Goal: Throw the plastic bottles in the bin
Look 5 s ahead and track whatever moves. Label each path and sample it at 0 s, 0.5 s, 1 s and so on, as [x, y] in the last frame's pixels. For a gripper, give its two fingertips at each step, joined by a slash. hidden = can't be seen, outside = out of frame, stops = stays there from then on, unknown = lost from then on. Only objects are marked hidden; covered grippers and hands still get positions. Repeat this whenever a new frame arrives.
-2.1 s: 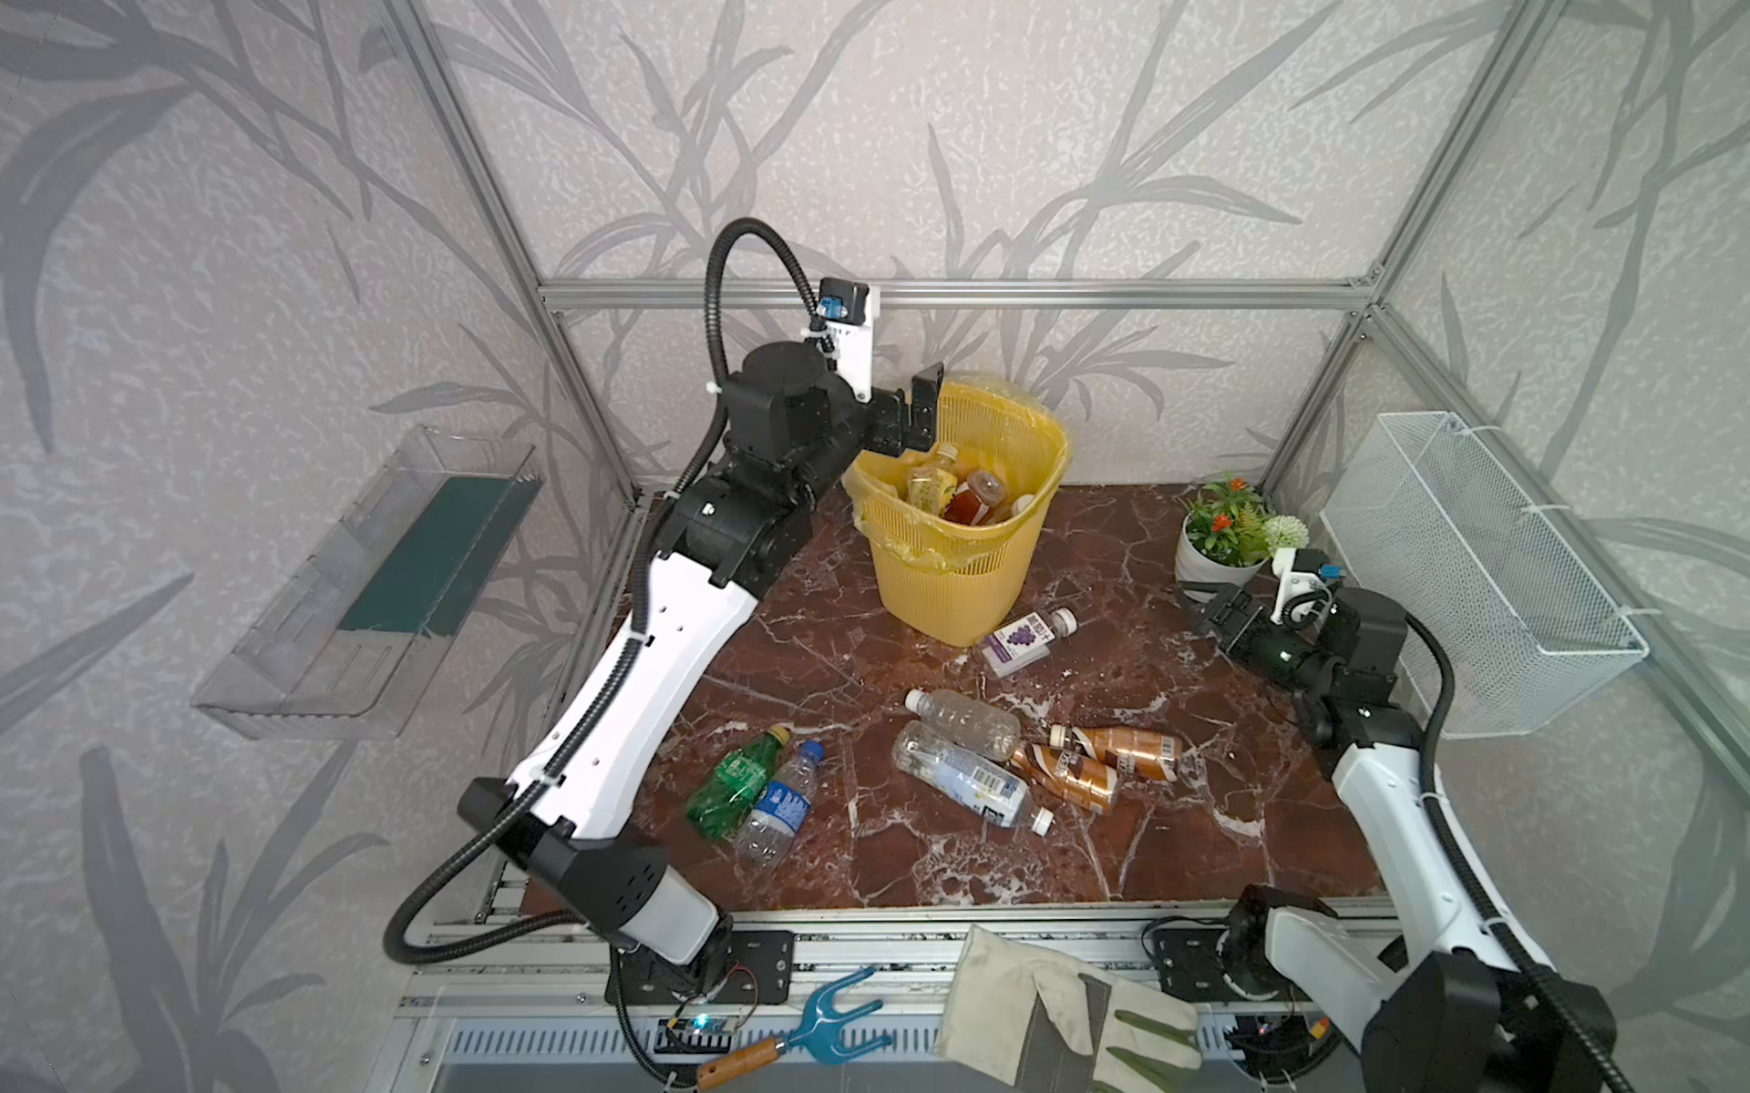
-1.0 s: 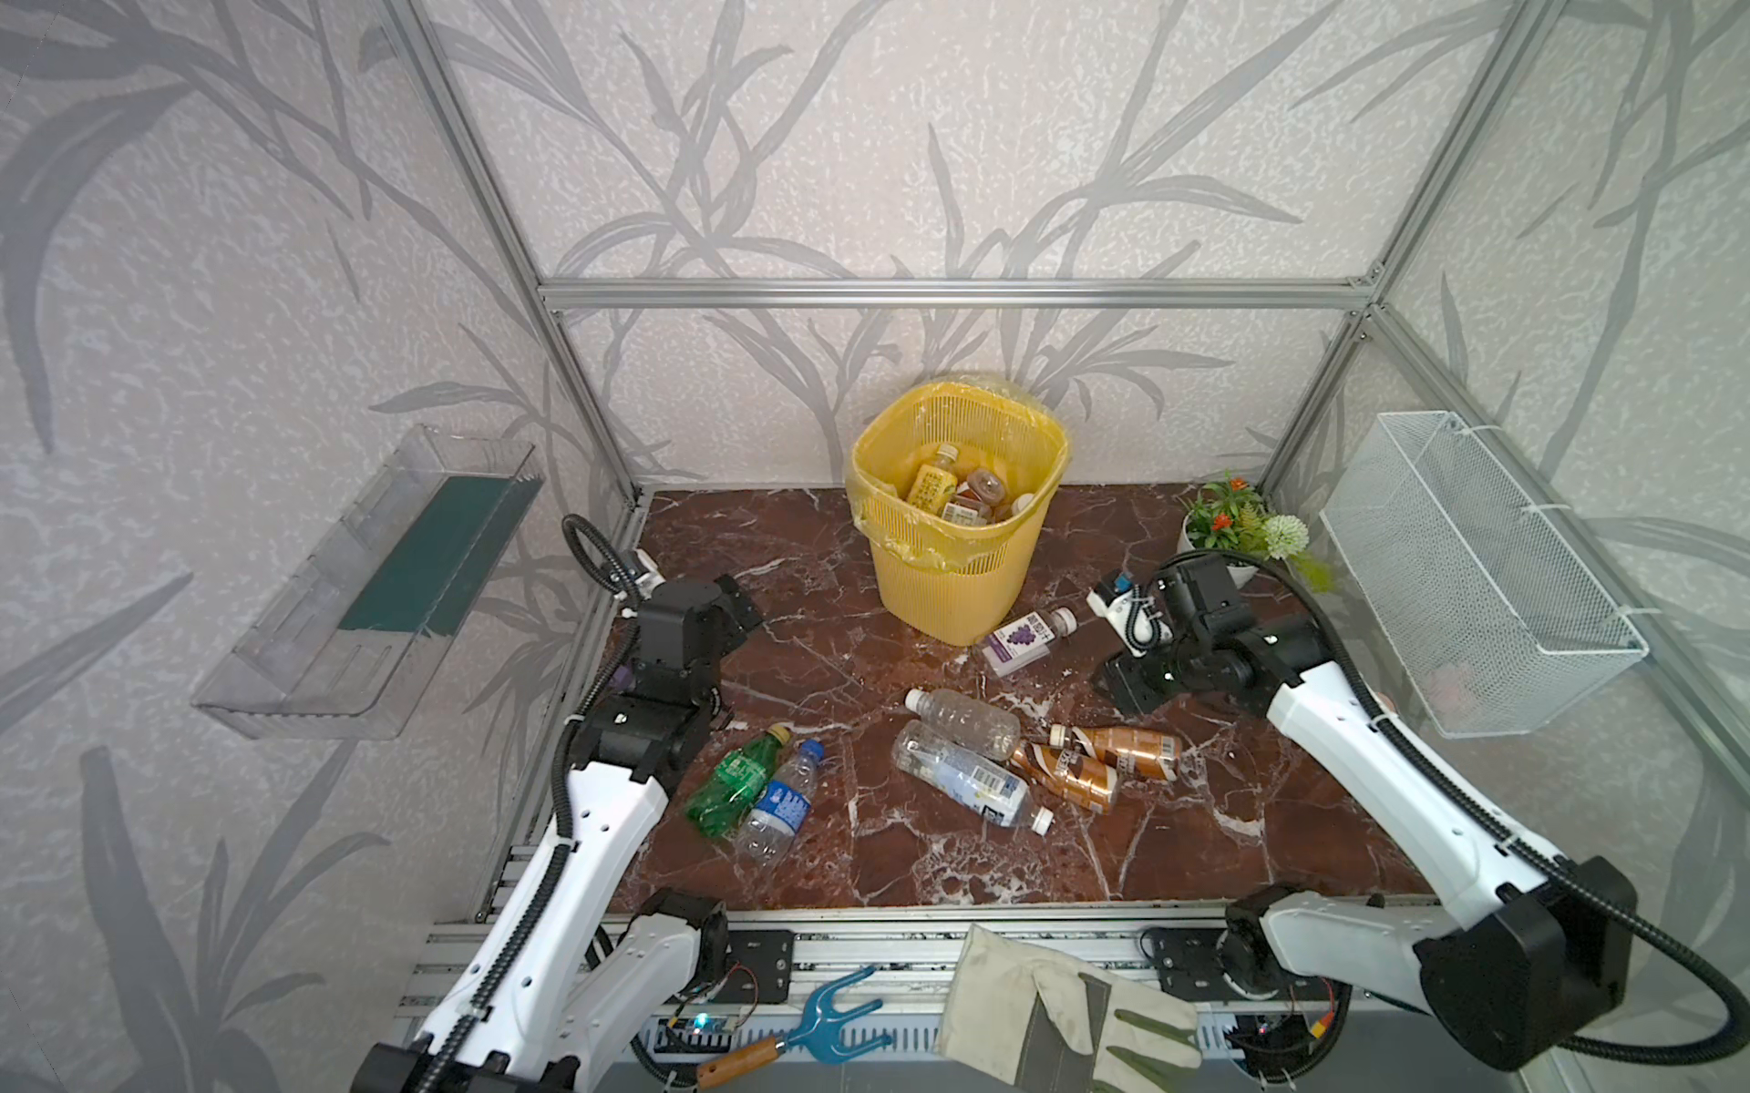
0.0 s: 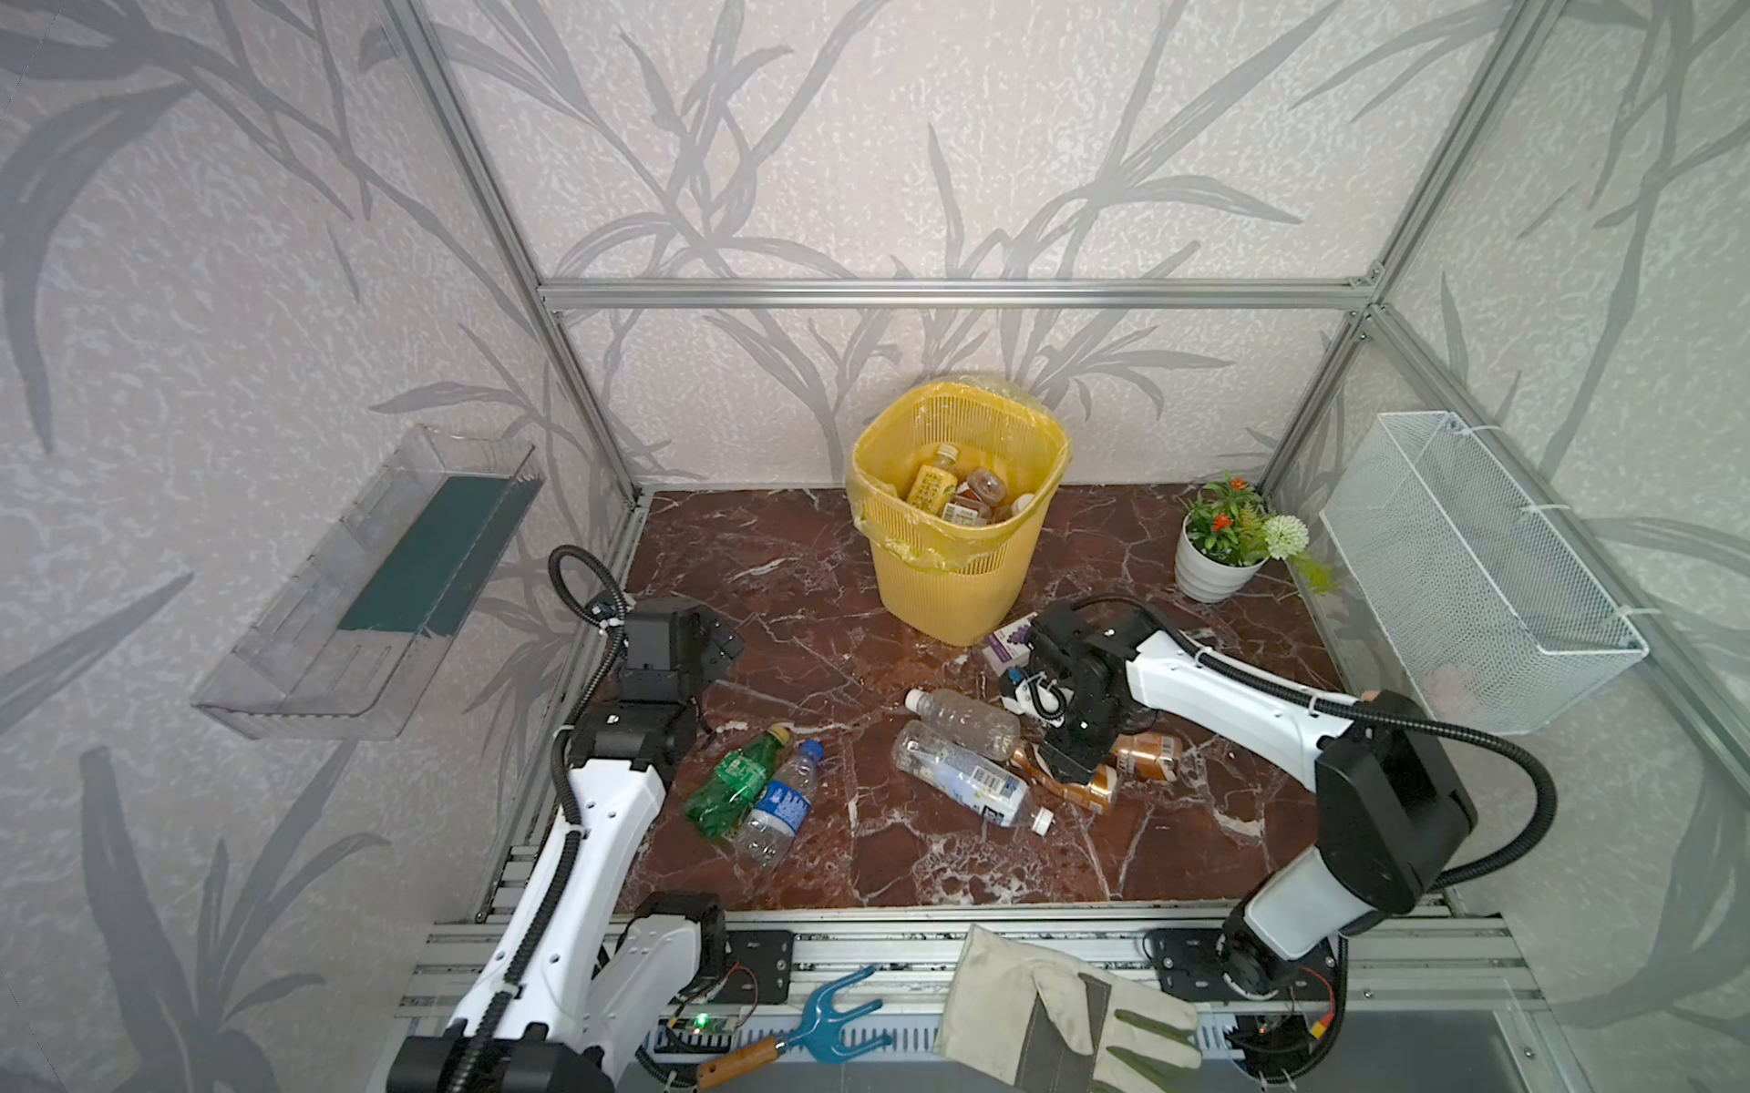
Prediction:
brown coffee bottle: [1066, 779] [1064, 779] [1057, 772] [1053, 760] [1091, 672] [1137, 590] [1129, 432] [998, 475] [946, 493] stops
large clear white-label bottle: [968, 776] [960, 790] [957, 801] stops
robot's left gripper: [651, 675]/[710, 622] [648, 676]/[707, 623] [647, 677]/[706, 623] [646, 678]/[704, 624] [646, 679]/[705, 625] [645, 684]/[706, 631] [646, 687]/[707, 635] [640, 691]/[703, 639] [632, 717]/[688, 654] [667, 767]/[715, 700] [697, 776]/[754, 718]
robot's right gripper: [1059, 781]/[1080, 749] [1052, 796]/[1074, 760] [1049, 798]/[1069, 765] [1045, 784]/[1064, 753] [1078, 697]/[1105, 674] [1119, 602]/[1148, 595] [1108, 434]/[1126, 441] [1069, 379]/[1103, 395] [1117, 496]/[1158, 498] [1135, 575]/[1178, 585] [1138, 578]/[1178, 593]

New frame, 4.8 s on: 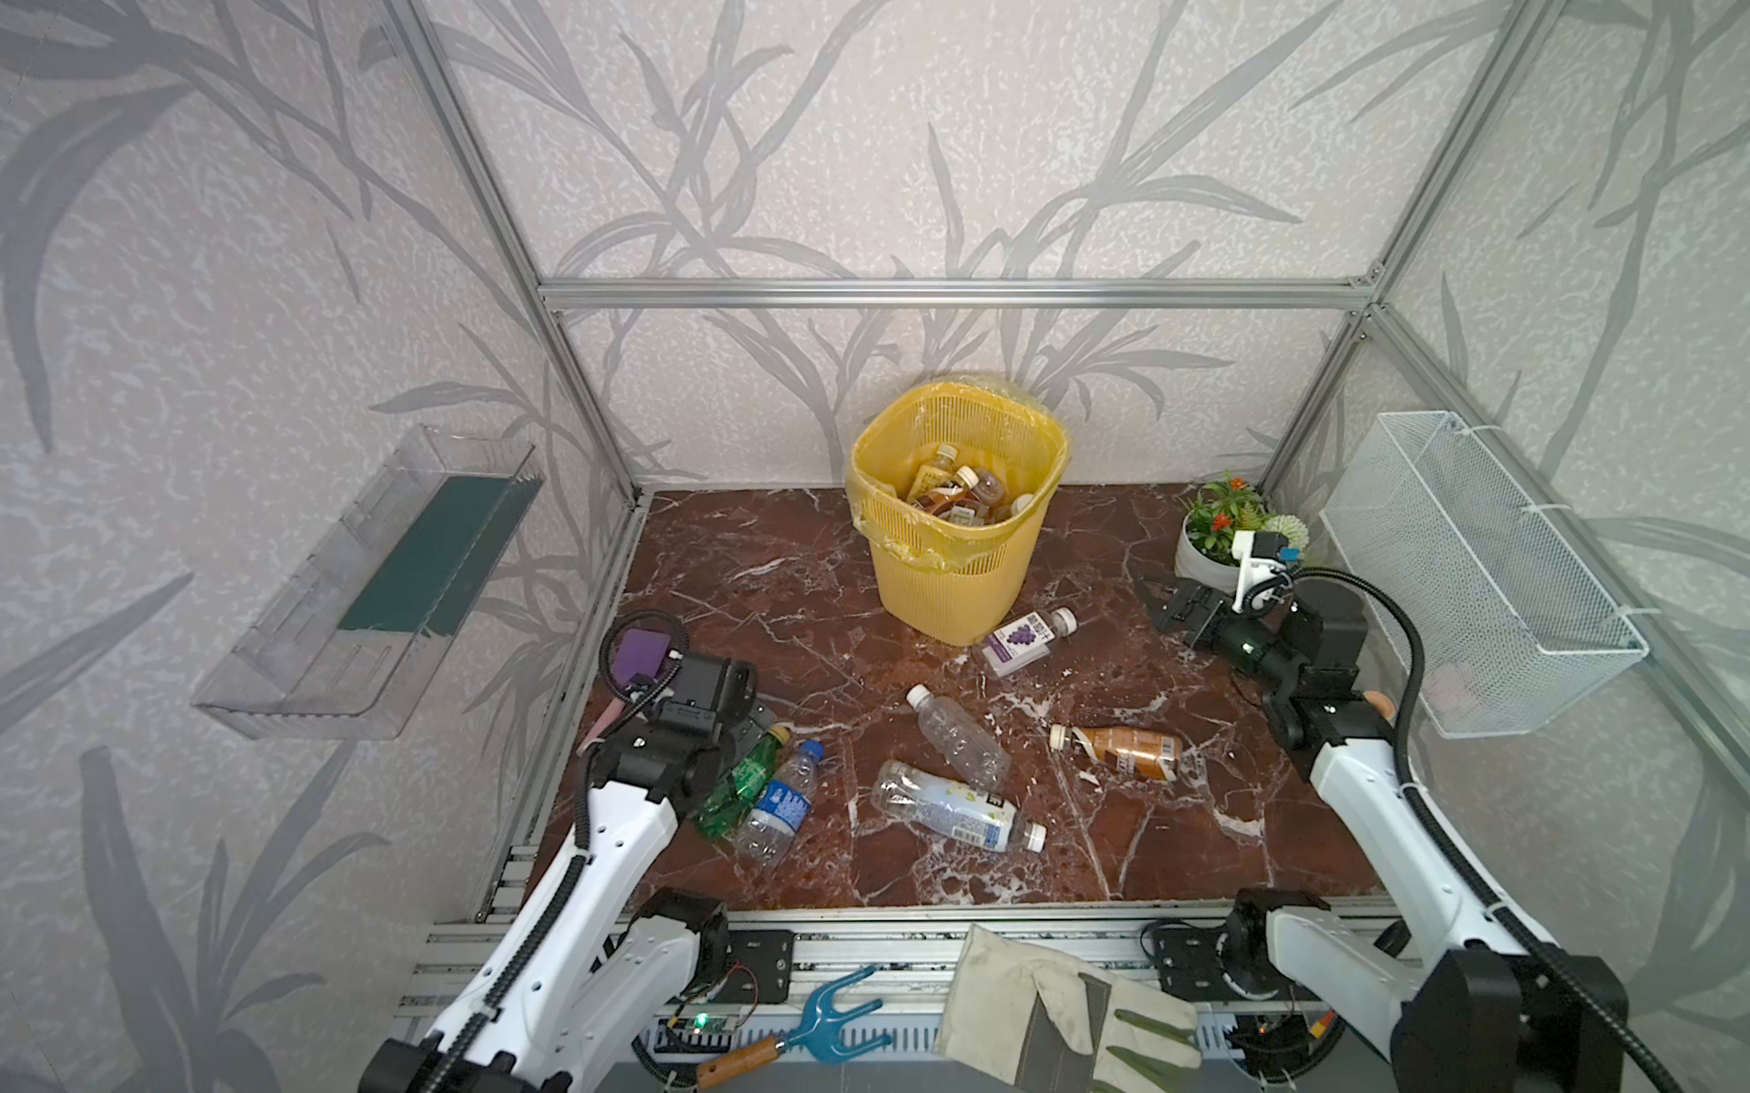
blue-label water bottle: [779, 806] [781, 806] [787, 805] [796, 802] [803, 795] [806, 790] [802, 674] [814, 527] [948, 457] [995, 490] [979, 500]
robot's left gripper: [695, 776]/[747, 713] [710, 769]/[770, 725] [746, 810]/[809, 777] [758, 810]/[821, 781] [773, 812]/[831, 793] [793, 802]/[836, 793] [790, 696]/[834, 687] [784, 517]/[833, 513] [907, 376]/[985, 378] [872, 459]/[952, 468] [720, 554]/[801, 527]
robot's right gripper: [1139, 577]/[1180, 591] [1138, 578]/[1178, 595] [1137, 577]/[1176, 595] [1140, 578]/[1177, 596] [1147, 573]/[1180, 594] [1151, 570]/[1181, 593] [1150, 575]/[1181, 598] [1153, 583]/[1185, 604] [1153, 593]/[1190, 612] [1155, 594]/[1192, 613] [1148, 607]/[1184, 631]

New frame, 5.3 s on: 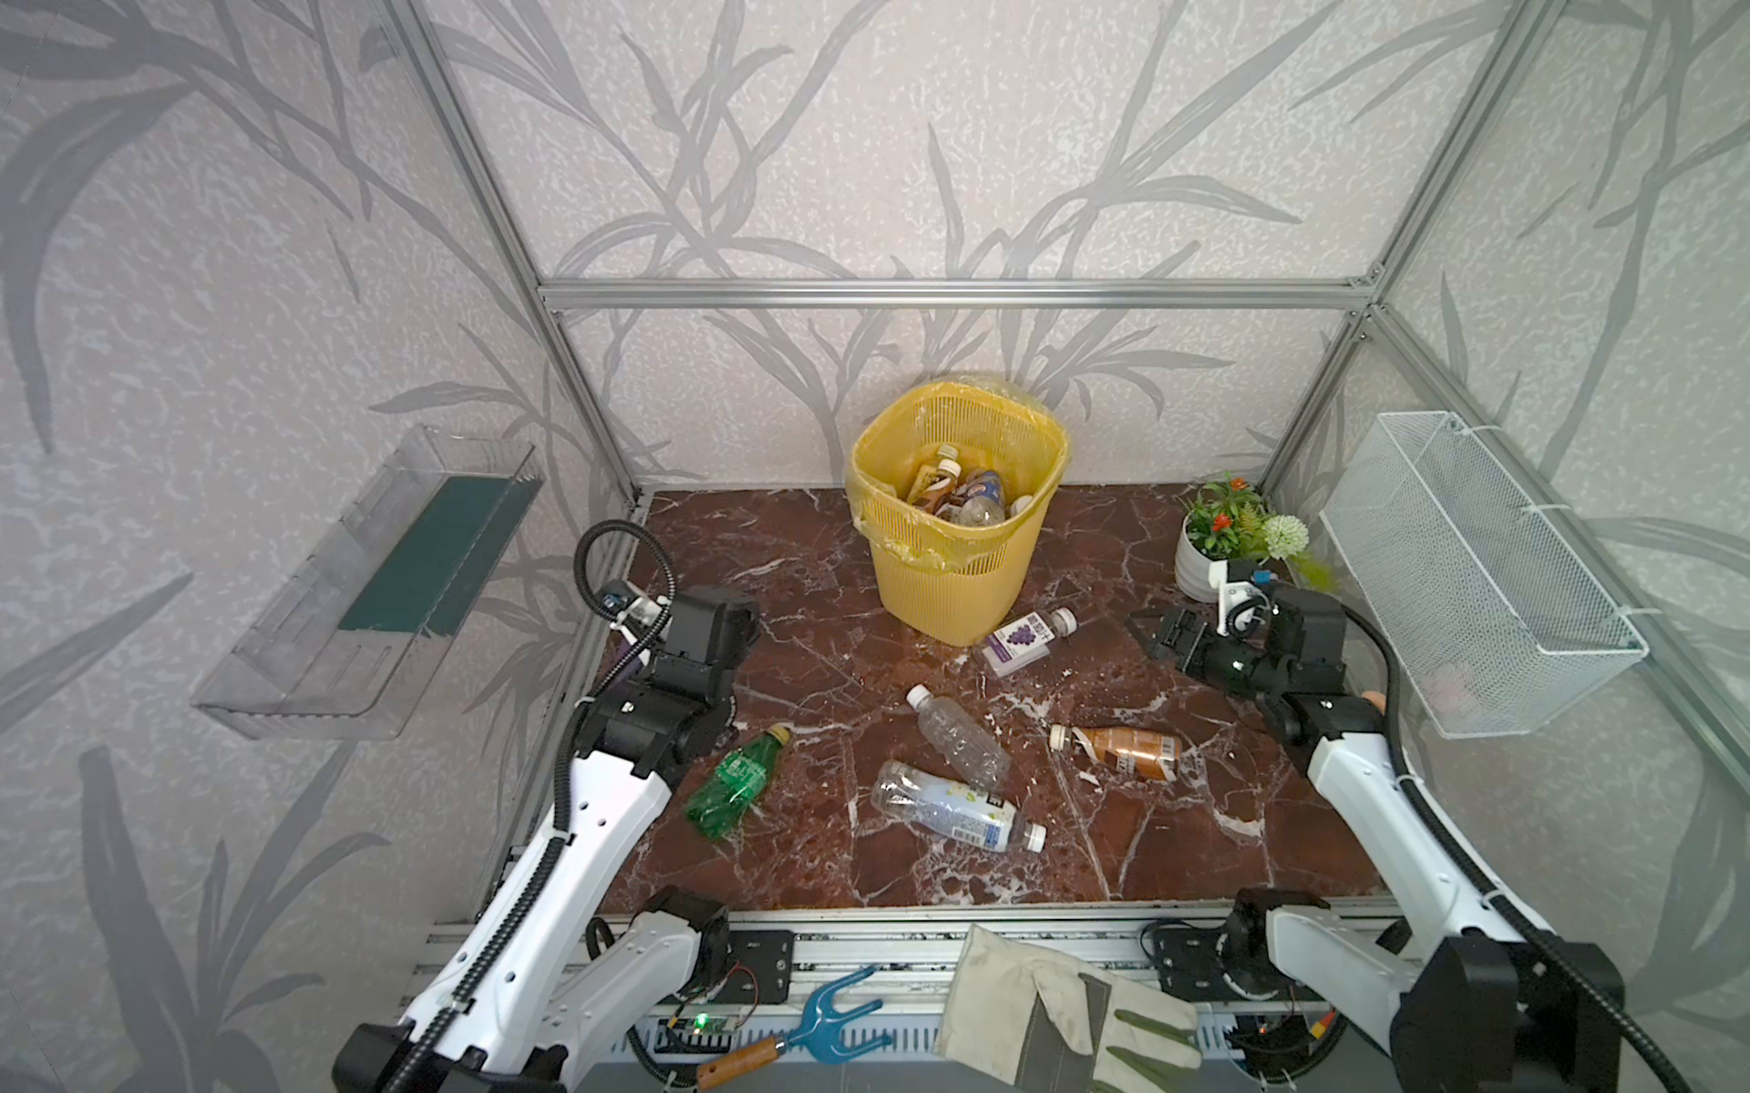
green soda bottle: [736, 784] [736, 784] [704, 766] [670, 757] hidden hidden hidden [651, 779] [649, 774] [664, 757] [692, 738]
robot's left gripper: [656, 667]/[718, 609] [709, 789]/[722, 711] [735, 794]/[736, 721] [725, 789]/[725, 715] [676, 789]/[698, 710] [604, 817]/[644, 740] [610, 816]/[656, 748] [610, 811]/[657, 749] [630, 781]/[668, 740] [660, 760]/[692, 730] [707, 734]/[741, 708]

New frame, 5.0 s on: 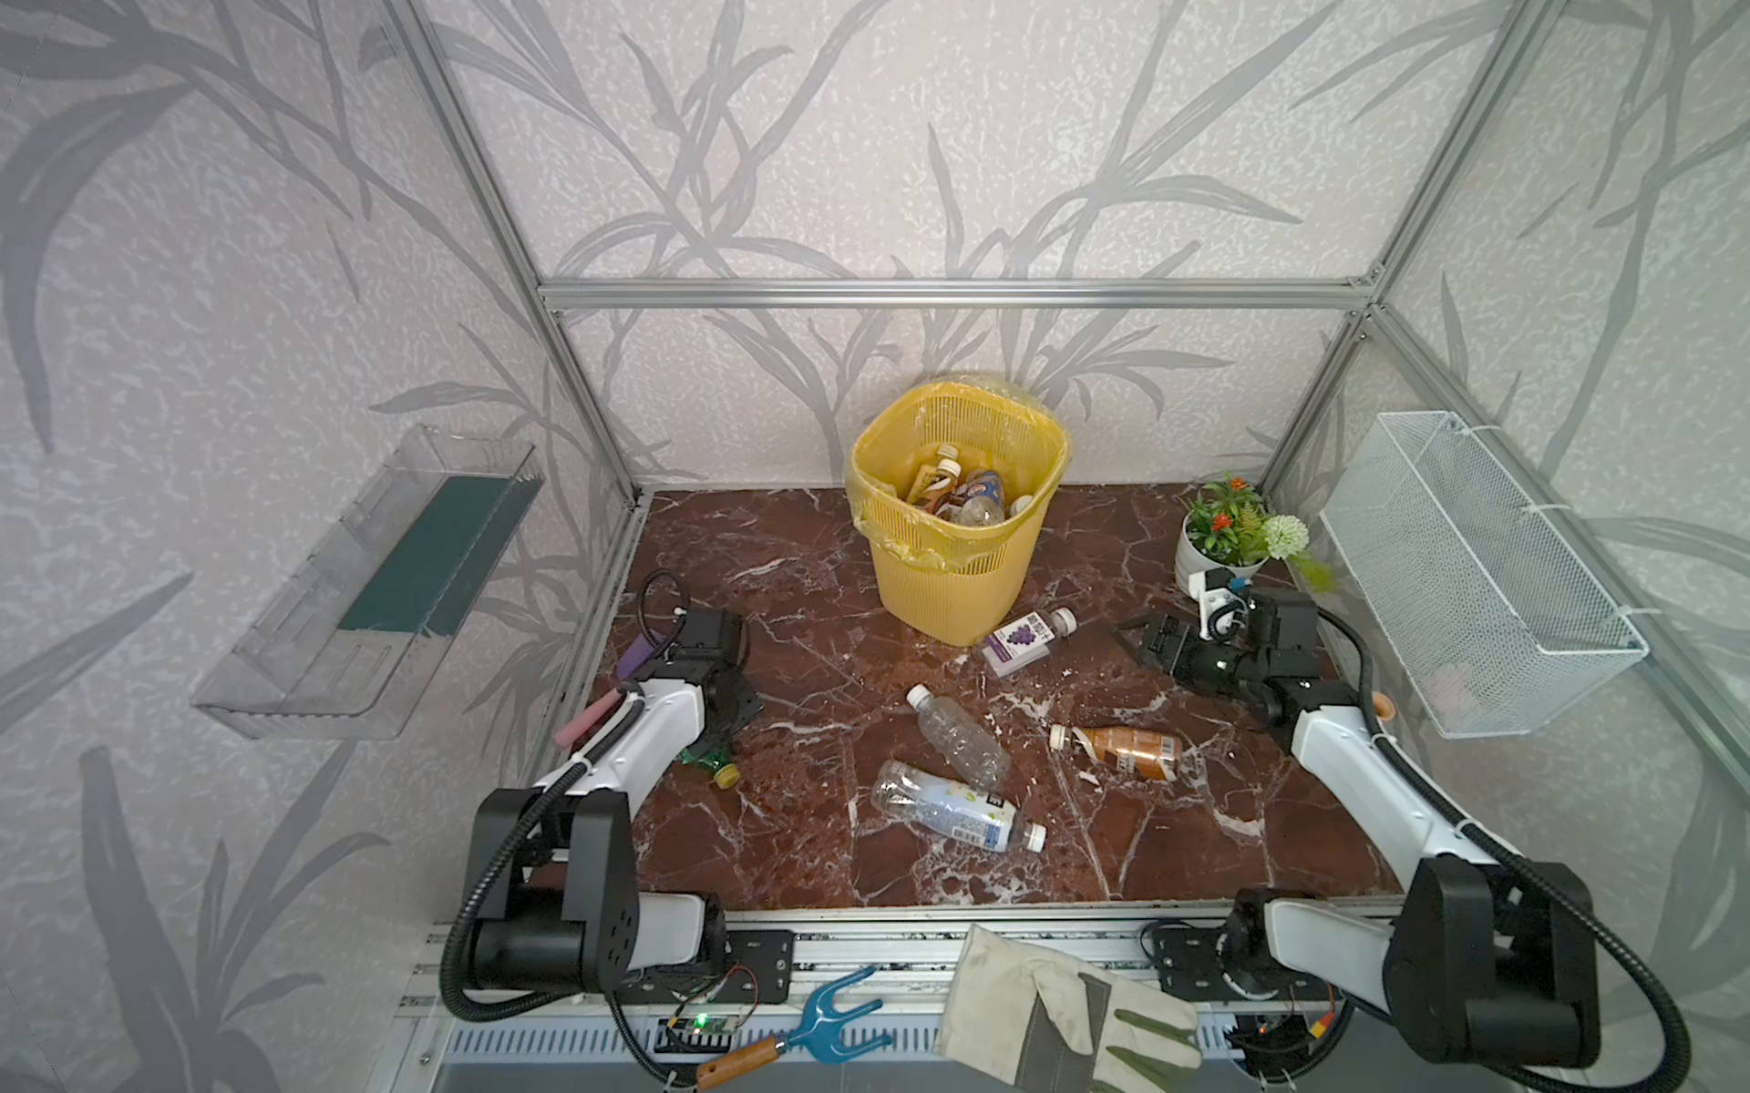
green soda bottle: [692, 738] [692, 741] [702, 720] [711, 700] [719, 659] [727, 467] [941, 388] [920, 461] stops
robot's left gripper: [707, 734]/[741, 709] [647, 730]/[702, 688] [664, 752]/[709, 714] [685, 737]/[717, 708] [692, 659]/[725, 632] [718, 467]/[753, 448] [899, 363]/[962, 348] [870, 395]/[945, 385] [808, 470]/[887, 465] [732, 567]/[802, 539] [723, 579]/[788, 544]
robot's right gripper: [1113, 630]/[1154, 653] [1114, 630]/[1155, 652] [1114, 631]/[1155, 653] [1115, 630]/[1156, 652] [1118, 629]/[1160, 650] [1124, 625]/[1167, 645] [1130, 629]/[1175, 649] [1136, 633]/[1182, 654] [1115, 647]/[1169, 655] [1092, 717]/[1143, 678] [1104, 761]/[1139, 719]

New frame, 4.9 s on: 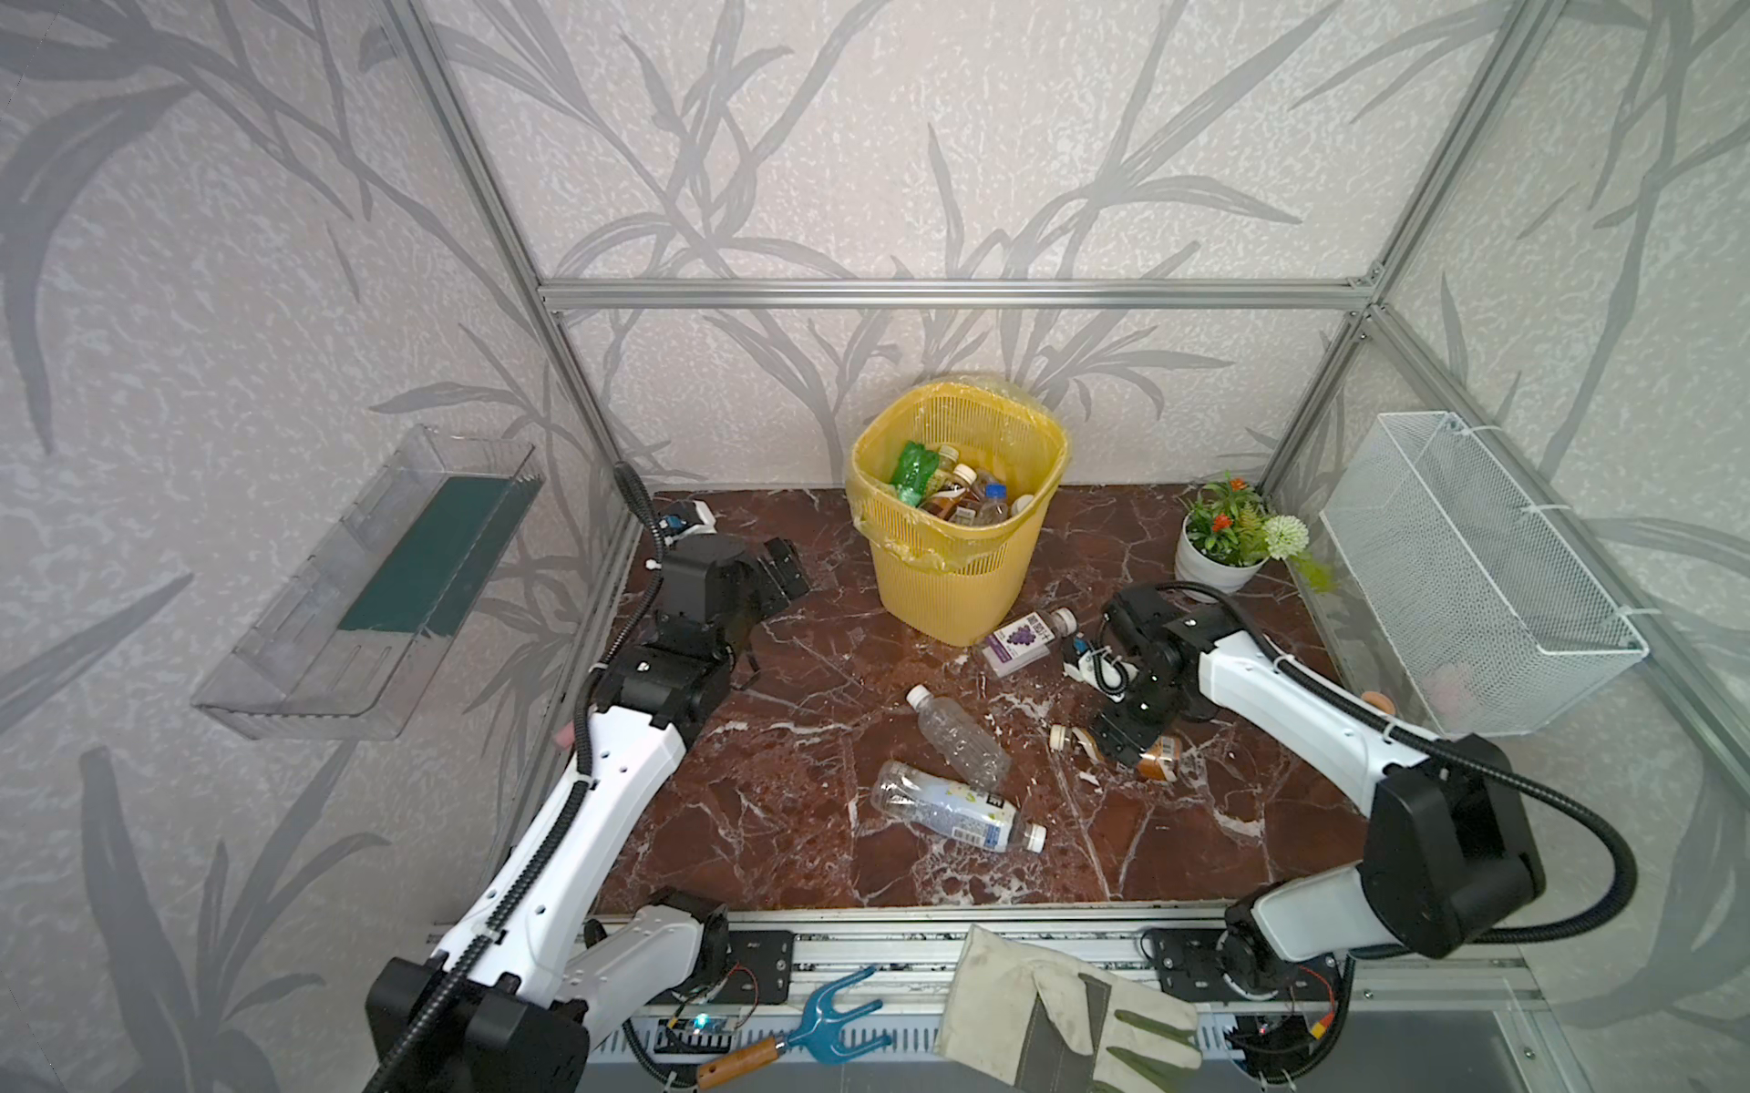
brown coffee bottle: [1121, 751] [1124, 757] [1116, 746] [1080, 642] [1045, 538] [1009, 434] [924, 497] [951, 508] stops
robot's left gripper: [723, 579]/[789, 544] [719, 580]/[785, 545] [716, 580]/[781, 544] [714, 591]/[778, 553] [710, 607]/[773, 569] [712, 616]/[776, 578] [717, 617]/[780, 579] [714, 639]/[775, 596] [713, 654]/[770, 606] stops
robot's right gripper: [1104, 755]/[1140, 712] [1101, 776]/[1131, 737] [1099, 765]/[1121, 736] [1130, 649]/[1163, 635] [1156, 541]/[1170, 550] [1027, 387]/[1043, 405] [1086, 389]/[1117, 413] [1094, 586]/[1143, 580] [1017, 714]/[1047, 682] [961, 818]/[977, 770] [942, 841]/[954, 793]

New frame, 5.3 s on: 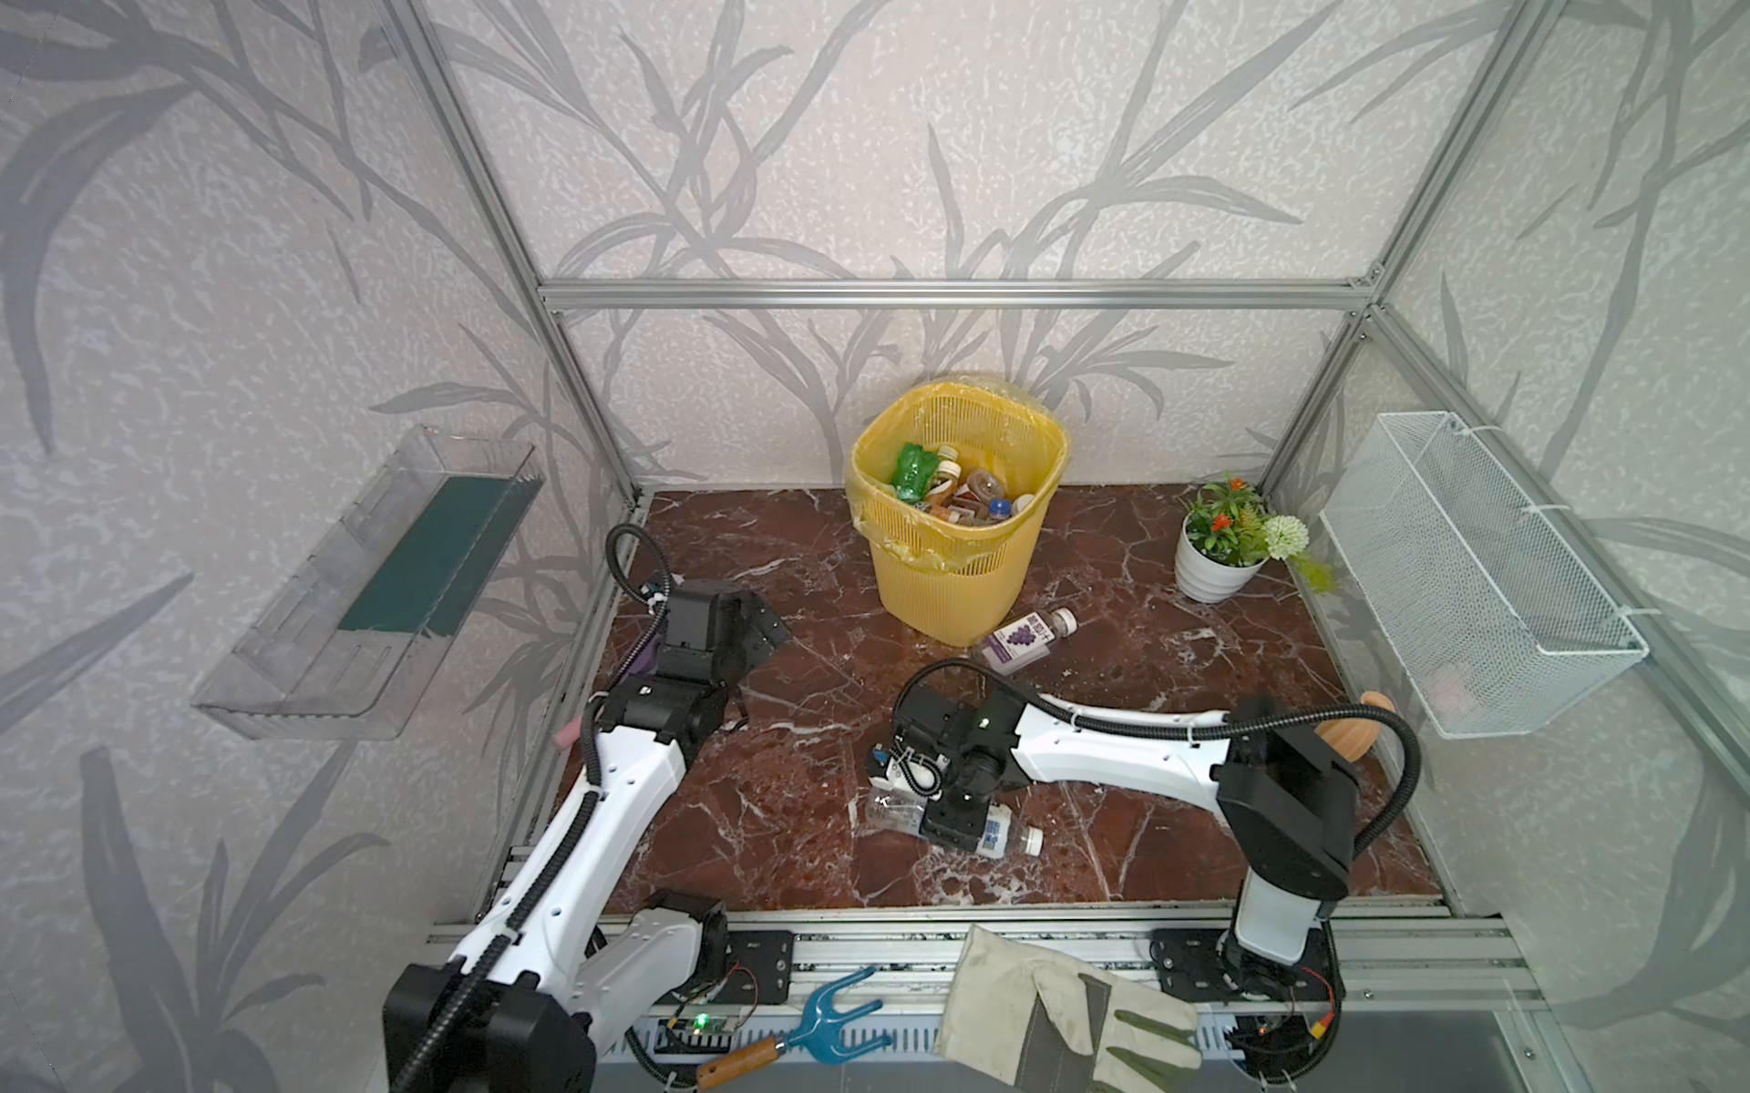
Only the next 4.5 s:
large clear white-label bottle: [943, 822] [944, 822] [973, 776] [1054, 657] [1074, 513] [1071, 436] [1036, 461] [1014, 475] stops
robot's left gripper: [707, 658]/[764, 609] [705, 658]/[762, 609] [704, 658]/[760, 609] [704, 660]/[760, 611] [707, 662]/[766, 617] [713, 669]/[773, 625] [712, 666]/[772, 623] [751, 680]/[806, 633] [836, 724]/[891, 677] [901, 754]/[955, 707]
robot's right gripper: [937, 846]/[950, 794] [938, 851]/[947, 809] [938, 804]/[953, 764] [1050, 668]/[1074, 654] [1105, 568]/[1116, 575] [1023, 372]/[1032, 394] [1085, 360]/[1105, 391] [1125, 510]/[1167, 520] [1155, 623]/[1207, 640] [1168, 637]/[1219, 656]

